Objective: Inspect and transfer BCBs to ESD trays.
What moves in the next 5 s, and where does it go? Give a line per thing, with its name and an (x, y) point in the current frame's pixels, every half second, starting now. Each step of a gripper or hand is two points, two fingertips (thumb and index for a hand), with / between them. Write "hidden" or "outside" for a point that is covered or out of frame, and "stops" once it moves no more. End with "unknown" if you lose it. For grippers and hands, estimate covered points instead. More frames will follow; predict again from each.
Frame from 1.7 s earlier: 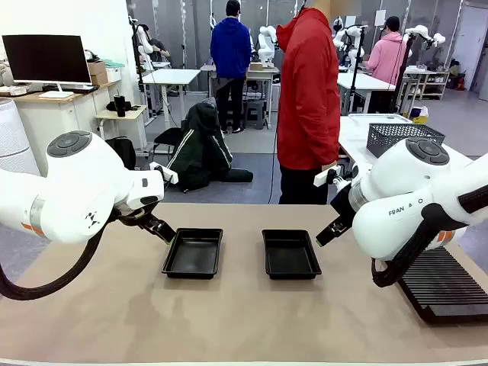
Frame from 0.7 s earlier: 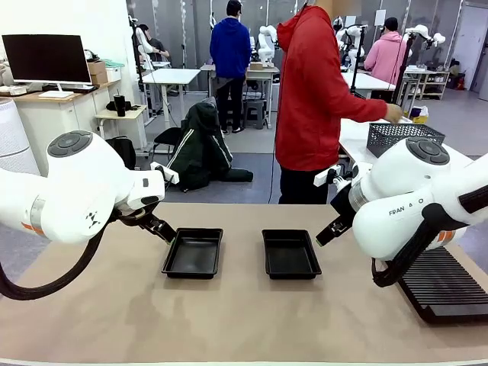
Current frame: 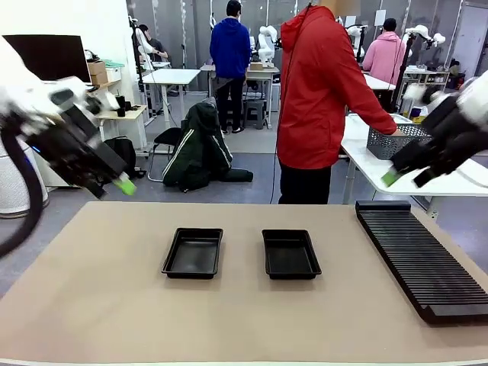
green circuit board: hidden hidden (402, 102) (389, 88) (389, 94) (390, 98) (390, 99) stops
hand on the left: (406, 138)/(405, 144) (412, 119)/(411, 126) (408, 100)/(408, 106) (395, 87)/(398, 93) (386, 95)/(387, 101) (375, 105)/(375, 111) (379, 102)/(379, 108) (382, 100)/(383, 105) (390, 99)/(391, 103) (397, 100)/(396, 105) (397, 101)/(396, 106)
hand on the right: outside outside outside (385, 84)/(392, 82) (384, 92)/(396, 85) (380, 98)/(397, 87) (382, 98)/(396, 92) (384, 99)/(394, 96) (384, 97)/(390, 97) stops
robot's left gripper: (135, 200)/(108, 202) (75, 140)/(47, 152) (67, 115)/(38, 129) (54, 115)/(23, 128) (45, 116)/(12, 128) (35, 104)/outside (29, 97)/outside stops
robot's right gripper: (410, 187)/(381, 187) (485, 163)/(456, 143) outside outside outside outside outside outside outside outside outside

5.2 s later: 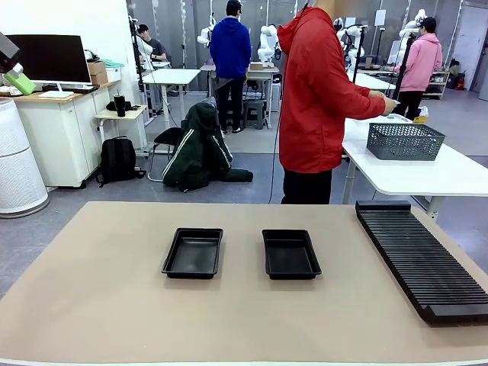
green circuit board: (392, 102) (393, 100) (394, 97) (393, 93) (390, 95) (391, 95) (389, 96) (381, 97) (372, 99) (383, 116) (406, 145)
hand on the left: (396, 101)/(396, 106) (397, 100)/(398, 105) (397, 98)/(400, 104) (394, 95)/(395, 100) (392, 98)/(393, 101) (392, 98)/(393, 102) (390, 99)/(391, 103) (380, 104)/(380, 110) (369, 109)/(370, 116) (325, 135)/(324, 142) (258, 175)/(255, 181)
hand on the right: (382, 96)/(388, 98) outside outside outside outside outside outside outside (369, 91)/(376, 91) (384, 109)/(393, 108) (410, 137)/(421, 137)
robot's left gripper: (29, 96)/outside (29, 96)/outside (29, 96)/outside (29, 96)/outside (29, 96)/outside (30, 93)/outside (27, 97)/outside (21, 93)/outside (15, 88)/outside (7, 68)/outside (6, 64)/outside

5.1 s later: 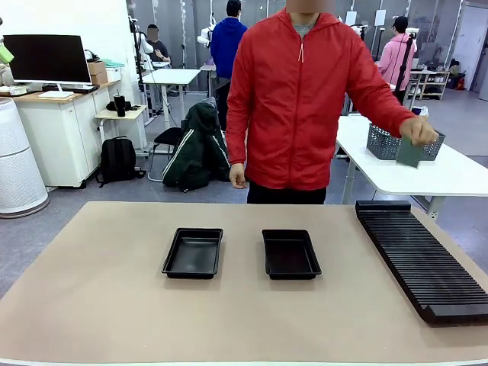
green circuit board: (410, 151) (409, 179) (407, 207) (406, 229) stops
hand on the left: (245, 183)/(241, 188) (245, 184)/(242, 189) (246, 185)/(242, 190) (245, 186)/(242, 192) (240, 192)/(237, 197) (263, 192)/(259, 198) (298, 185)/(294, 192) (350, 156)/(348, 164) (396, 130)/(392, 138) (406, 132)/(404, 139) (407, 137)/(405, 143)
hand on the right: (415, 143)/(427, 143) (415, 165)/(427, 168) (414, 187)/(427, 193) (403, 201)/(414, 209) (345, 186)/(350, 191) (331, 174)/(333, 179) (329, 165)/(329, 170) outside outside outside outside
robot's right gripper: outside outside outside outside outside outside outside outside outside/(486, 171) (453, 167)/(467, 191) (423, 189)/(435, 211)

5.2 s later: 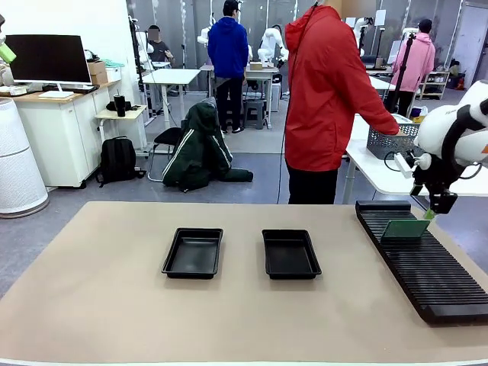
green circuit board: hidden hidden (391, 101) (396, 97) (402, 95) (402, 97) (401, 96) (400, 96) (398, 97) (402, 93) (405, 95)
hand on the left: (407, 137)/(406, 143) (410, 122)/(409, 128) (399, 98)/(400, 104) (396, 96)/(395, 103) (389, 104)/(386, 112) (383, 110)/(380, 118) (383, 106)/(382, 114) (385, 101)/(385, 108) (392, 96)/(391, 102) (402, 94)/(402, 100) (408, 94)/(407, 100)
hand on the right: outside outside (388, 91)/(395, 88) (390, 93)/(401, 83) (392, 96)/(408, 78) (391, 99)/(408, 80) (390, 98)/(407, 82) (390, 97)/(404, 87) (391, 95)/(399, 94) (393, 90)/(400, 89) (392, 90)/(398, 90)
robot's right gripper: (415, 197)/(427, 218) (410, 208)/(422, 229) (405, 213)/(416, 234) (405, 213)/(417, 234) (405, 213)/(417, 234) (406, 217)/(415, 233) (407, 221)/(412, 230) (409, 224)/(410, 226) stops

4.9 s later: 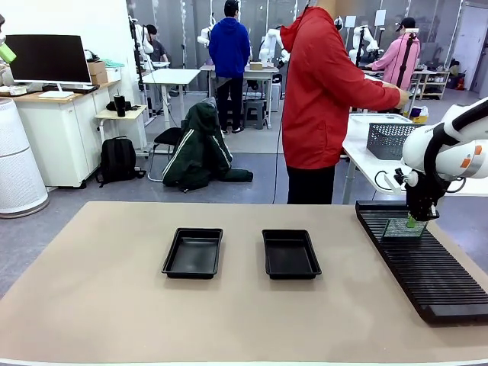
green circuit board: (406, 228) (406, 224) (430, 187) (456, 141) (458, 137) (435, 138) (412, 138) (348, 153) (286, 184) (237, 213) (209, 229)
green circuit board: (405, 95) (405, 96) (405, 97) (405, 98) (404, 101) (402, 98) (400, 95) (381, 90) hidden (379, 85) (372, 99)
hand on the left: (408, 94)/(407, 100) (409, 95)/(407, 101) (407, 96)/(406, 102) (407, 97)/(406, 103) (408, 100)/(405, 106) (407, 95)/(405, 103) (405, 91)/(404, 100) (387, 97)/(388, 104) outside (379, 91)/(381, 95) (370, 99)/(372, 104)
hand on the right: (392, 90)/(399, 90) (391, 90)/(397, 91) (391, 91)/(397, 91) (391, 91)/(397, 92) outside outside (379, 95)/(385, 94) outside outside (373, 87)/(380, 81) outside
robot's right gripper: (411, 226)/(411, 226) (412, 221)/(413, 222) (437, 181)/(437, 182) (463, 138)/(463, 138) (466, 132)/(466, 133) (465, 133)/(466, 133) (428, 137)/(428, 137) (351, 152)/(350, 152) (290, 188)/(290, 188) (243, 213)/(243, 213) (209, 231)/(209, 231)

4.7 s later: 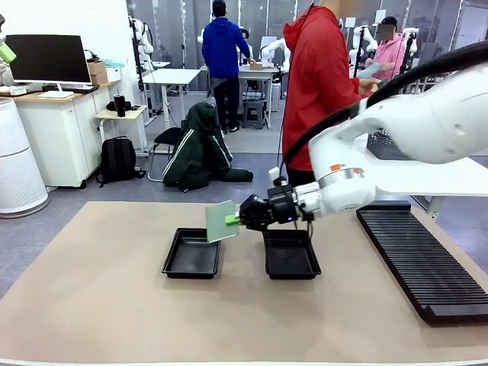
green circuit board: (222, 222) (201, 233) (194, 243) (197, 248) (198, 250) (197, 250) (197, 251) (199, 253) (198, 256) (195, 259) (195, 259)
green circuit board: (377, 87) (368, 108) (368, 111) (364, 109) (363, 109) hidden hidden hidden hidden hidden hidden
hand on the left: (377, 89)/(379, 95) (366, 105)/(368, 111) (368, 111)/(368, 116) (363, 108)/(363, 113) (362, 107)/(363, 112) outside outside outside outside outside outside
robot's right gripper: (225, 224)/(225, 223) (205, 234)/(205, 234) (199, 244)/(199, 244) (200, 252)/(200, 251) (202, 251)/(201, 250) (202, 251)/(201, 250) (197, 252)/(195, 249) (205, 254)/(197, 246) (207, 249)/(190, 237) (220, 244)/(193, 230) (228, 238)/(198, 226)

